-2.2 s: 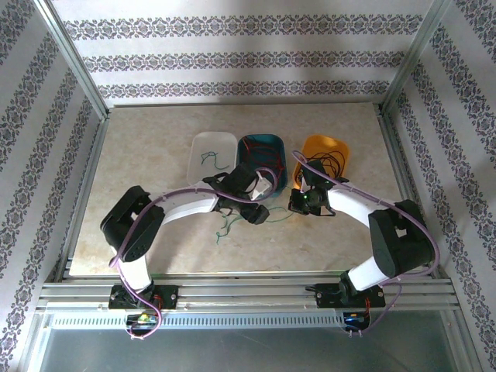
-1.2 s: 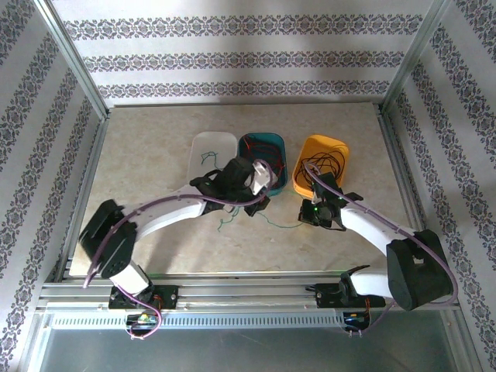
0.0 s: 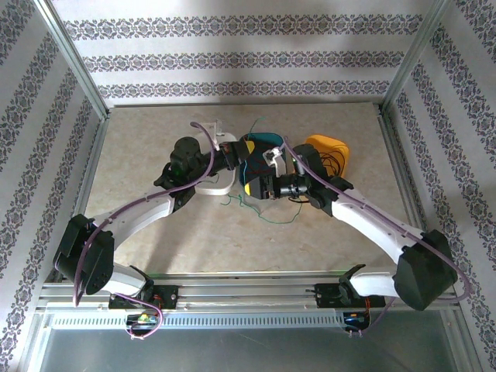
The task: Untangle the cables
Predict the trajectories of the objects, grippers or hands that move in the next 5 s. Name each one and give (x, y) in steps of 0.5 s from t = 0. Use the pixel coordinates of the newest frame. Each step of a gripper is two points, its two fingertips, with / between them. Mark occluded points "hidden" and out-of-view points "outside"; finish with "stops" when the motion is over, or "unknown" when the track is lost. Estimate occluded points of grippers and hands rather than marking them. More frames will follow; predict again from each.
long green cable: (267, 213) (267, 213) (267, 213) (267, 213) (267, 213) (267, 213) (267, 213) (266, 214) (268, 227) (265, 222) (262, 211)
medium green cable: (246, 157) (244, 158) (242, 159) (237, 162) (229, 166) (220, 171) (215, 173) stops
robot's left gripper: (252, 144)/(252, 144) (251, 134)/(251, 134) (252, 160)/(252, 160) (221, 170)/(229, 167) (169, 158)/(188, 151) (175, 164)/(195, 160) (235, 209)/(251, 220) (252, 207)/(265, 222) (248, 201)/(264, 214) (245, 191)/(260, 203) (245, 209)/(253, 217)
robot's right gripper: (246, 188)/(254, 187) (247, 181)/(247, 181) (260, 168)/(260, 168) (238, 156)/(238, 156) (222, 152)/(222, 152) (224, 157)/(232, 158) (271, 181)/(280, 184) (293, 205)/(303, 209) (295, 216)/(295, 216) (295, 202)/(295, 202) (303, 177)/(303, 177)

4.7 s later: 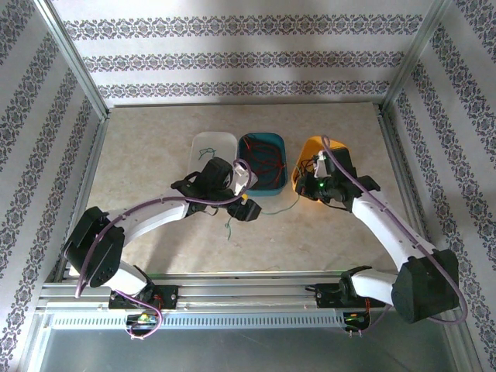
long green cable: (262, 212) (262, 210) (262, 208) (250, 195) (230, 174) (210, 153) (210, 155) (211, 157) (212, 159) (215, 160) (217, 161)
robot's left gripper: (246, 198)/(260, 211) (248, 213)/(250, 216) (257, 204)/(258, 205) (254, 190)/(254, 191) (201, 152)/(221, 154) (153, 144)/(181, 136) (144, 148)/(173, 139) (145, 151)/(173, 142) (148, 154)/(175, 144) stops
robot's right gripper: (297, 188)/(297, 188) (304, 177)/(304, 177) (262, 194)/(262, 194) (258, 188)/(258, 188) (229, 158)/(229, 158) (232, 157)/(232, 157) (237, 152)/(237, 152) (231, 157)/(231, 157) (227, 160)/(227, 160) (219, 158)/(228, 157) (218, 147)/(229, 146)

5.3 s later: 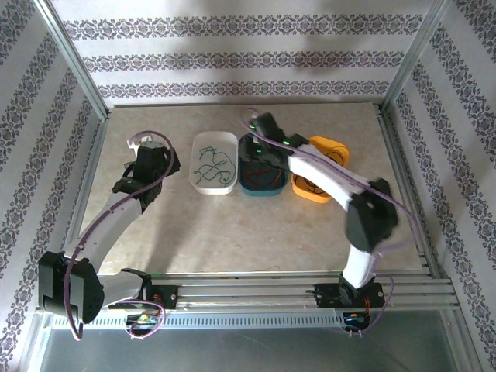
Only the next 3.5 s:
white tray: (214, 162) (214, 162) (208, 161) (202, 160) stops
teal tray: (263, 164) (263, 164) (256, 163) (250, 162) stops
orange tray: (320, 169) (320, 169) (309, 164) (298, 158) stops
long green cable: (217, 161) (217, 161) (211, 160) (205, 159) stops
medium green cable: (214, 173) (214, 173) (207, 172) (201, 170) stops
short green cable: (212, 156) (212, 156) (207, 155) (201, 153) stops
red cables: (263, 163) (263, 163) (257, 162) (250, 160) stops
black cables: (319, 171) (319, 171) (308, 165) (297, 160) stops
robot's left gripper: (139, 164)/(168, 155) (113, 184)/(140, 172) (114, 184)/(141, 171) (117, 184)/(144, 171) (108, 191)/(135, 179) (120, 187)/(147, 179) (137, 174)/(164, 170) (142, 175)/(169, 174)
robot's right gripper: (247, 150)/(259, 150) (365, 181)/(375, 192) (342, 180)/(351, 188) (332, 160)/(342, 166) (332, 156)/(359, 164) (336, 180)/(363, 186) (325, 169)/(352, 172) (323, 168)/(350, 169)

